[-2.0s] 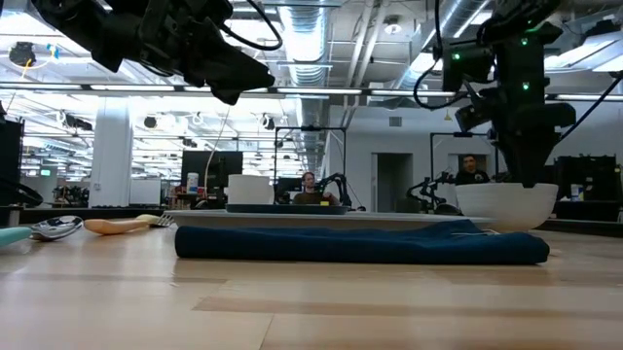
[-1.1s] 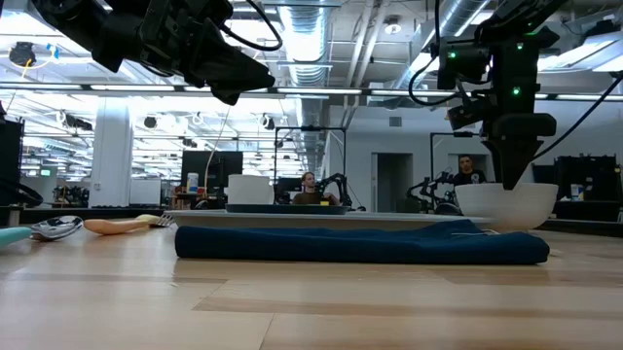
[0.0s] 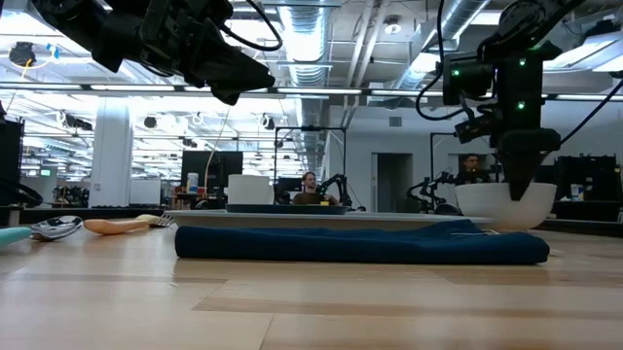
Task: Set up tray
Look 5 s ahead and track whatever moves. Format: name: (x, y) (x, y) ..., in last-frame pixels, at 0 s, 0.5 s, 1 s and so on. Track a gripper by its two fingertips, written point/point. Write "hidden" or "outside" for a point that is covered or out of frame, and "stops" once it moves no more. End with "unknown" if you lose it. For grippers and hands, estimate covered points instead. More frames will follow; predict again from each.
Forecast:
white bowl: (506, 207) (487, 179) (435, 155) (351, 150) (308, 156) (299, 174) (296, 179) (290, 177) (290, 180) (284, 189) (284, 190)
robot's left gripper: (273, 79)/(267, 72) (273, 80)/(268, 73) (251, 39)/(245, 31) (205, 30)/(198, 22) (191, 47)/(183, 40) (188, 62)/(180, 53) (189, 62)/(180, 54) (188, 66)/(180, 58) (188, 66)/(179, 59) stops
robot's right gripper: (516, 201)/(514, 200) (504, 182)/(504, 182) (431, 141)/(431, 141) (347, 138)/(347, 138) (313, 151)/(313, 151) (303, 167)/(303, 167) (300, 171)/(300, 171) (295, 169)/(295, 169) (297, 169)/(296, 169) (298, 170)/(296, 169) (336, 160)/(329, 159)

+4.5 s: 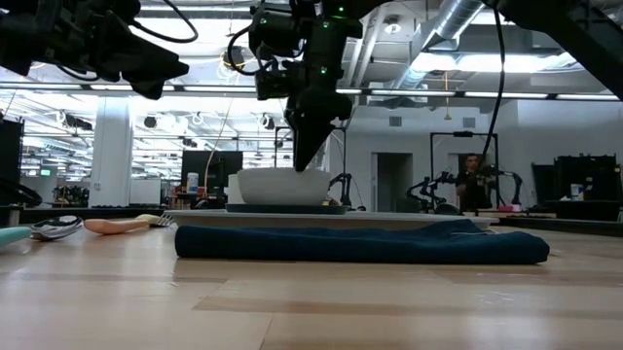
robot's left gripper: (188, 67)/(179, 59) (187, 70)/(178, 63) (186, 71)/(178, 63) (181, 80)/(173, 71) (176, 46)/(164, 35) (181, 14)/(169, 5) (181, 11)/(169, 1) (181, 17)/(168, 6) stops
robot's right gripper: (298, 170)/(296, 169) (336, 160)/(329, 159) (387, 95)/(375, 115) (460, 94)/(438, 113) (474, 136)/(459, 144) (401, 165)/(395, 168) (412, 202)/(400, 206) (461, 221)/(445, 225) (519, 221)/(494, 226) (516, 264)/(490, 265) (499, 279)/(496, 279)

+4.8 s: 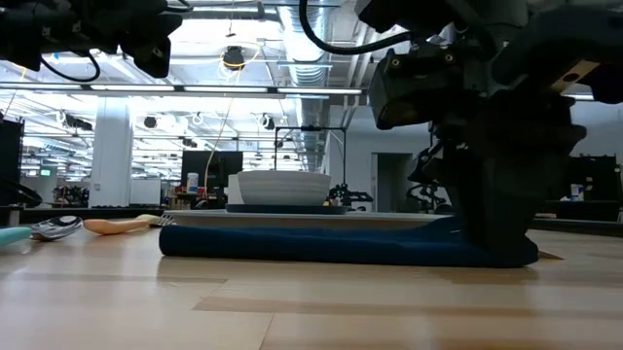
dark blue cloth napkin: (349, 244) (410, 244) (449, 215) (472, 179) (527, 171) (582, 163) (535, 160) (466, 164) (433, 177) (412, 195) (394, 201)
robot's left gripper: (181, 18)/(168, 6) (180, 20)/(168, 8) (180, 20)/(168, 8) (180, 21)/(168, 9) (180, 22)/(168, 10) (180, 22)/(168, 9) (180, 23)/(168, 11) (180, 25)/(168, 13) (180, 26)/(168, 14) (181, 29)/(170, 16) (180, 33)/(169, 20)
robot's right gripper: (507, 277)/(486, 278) (546, 255)/(546, 255) (531, 133)/(531, 133) (529, 87)/(529, 87) outside outside (531, 48)/(531, 48) (470, 91)/(470, 91) (422, 122)/(422, 122) (406, 181)/(406, 181) (372, 173)/(372, 173)

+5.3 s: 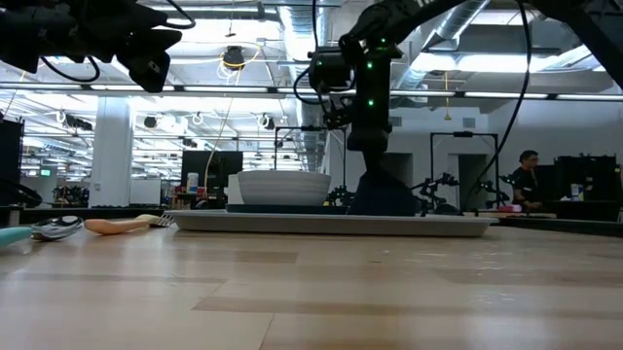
dark blue cloth napkin: (383, 198) (378, 205) (371, 212) stops
robot's left gripper: (180, 33)/(169, 19) (180, 33)/(169, 19) (180, 35)/(168, 22) (179, 40)/(168, 26) (173, 43)/(160, 29) (161, 43)/(145, 25) (191, 83)/(187, 68) (192, 109)/(194, 95) (198, 13)/outside (123, 91)/(136, 92) (142, 119)/(155, 122)
robot's right gripper: (370, 173)/(370, 173) (381, 168)/(382, 158) (402, 179)/(400, 179) (396, 184)/(393, 187) (396, 147)/(399, 152) outside/(385, 12) outside/(386, 9) outside outside outside (380, 8)/(369, 25)

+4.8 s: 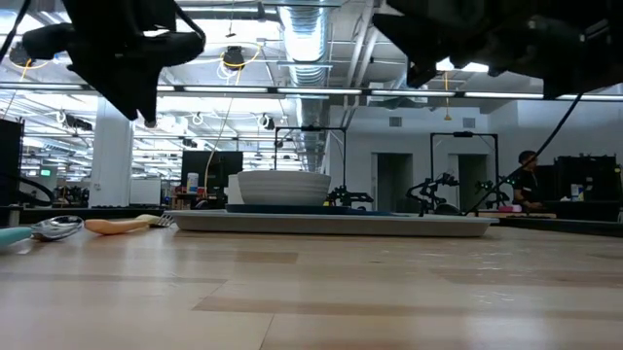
robot's left gripper: (133, 117)/(147, 120) (127, 149)/(140, 150) (122, 189)/(137, 189) (116, 208)/(129, 209) (122, 208)/(134, 210) (114, 207)/(127, 209) (114, 206)/(126, 209) (110, 206)/(122, 210) stops
robot's right gripper: (385, 2)/(372, 19) (380, 10)/(369, 26) stops

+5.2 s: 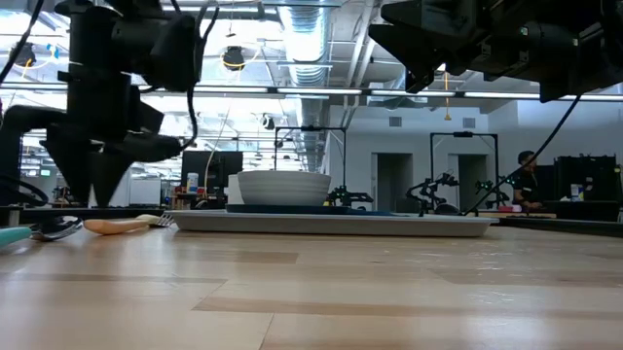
robot's left gripper: (82, 200)/(97, 205) (56, 198)/(71, 205) (61, 200)/(75, 206) (70, 201)/(83, 207) (67, 201)/(80, 207) (50, 214)/(64, 221) (43, 220)/(62, 230) (82, 195)/(102, 202) (122, 193)/(145, 195) (106, 203)/(128, 207) (124, 208)/(146, 210)

